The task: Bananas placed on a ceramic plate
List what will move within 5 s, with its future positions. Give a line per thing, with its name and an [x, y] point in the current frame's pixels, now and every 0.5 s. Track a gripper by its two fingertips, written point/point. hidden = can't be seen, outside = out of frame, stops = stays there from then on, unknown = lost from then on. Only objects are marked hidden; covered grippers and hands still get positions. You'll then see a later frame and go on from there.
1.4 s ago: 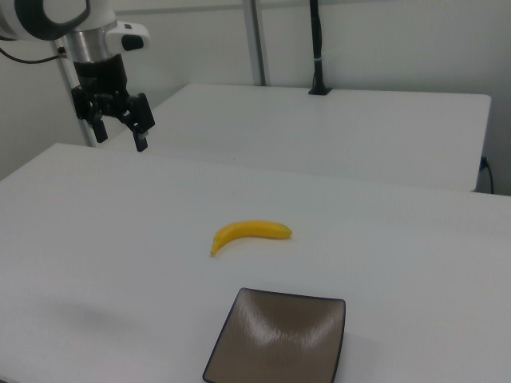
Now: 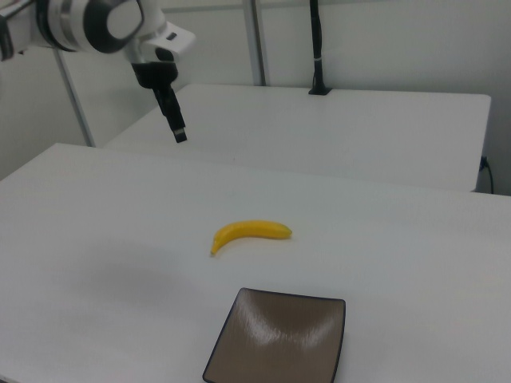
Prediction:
yellow banana: [248, 231] [248, 231] [248, 231] [248, 231] [248, 231] [248, 231] [249, 221] [250, 209] [251, 197] [237, 196] [224, 196]
gripper: [183, 141]/[173, 119] [203, 162]/[194, 141] [214, 185]/[205, 165] [229, 201]/[220, 180] [239, 222]/[230, 201] [244, 234]/[235, 214] [246, 237]/[239, 219] [247, 231]/[244, 223] [245, 205]/[241, 198] [225, 171]/[219, 165] [206, 181]/[195, 176]

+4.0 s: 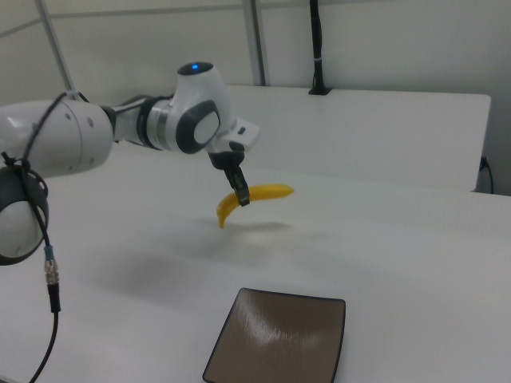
yellow banana: [251, 196] [237, 196] [223, 196] [225, 219] [246, 270] [261, 301] [273, 320] [285, 339] [286, 344] stops
gripper: [245, 204]/[241, 197] [224, 171]/[218, 165] [206, 181]/[195, 176] [215, 228]/[203, 223] [240, 281]/[228, 276] [262, 323]/[249, 317] [276, 344]/[265, 337] [280, 352]/[269, 345] [283, 354]/[266, 345] [289, 347]/[259, 331] [248, 255]/[218, 244]

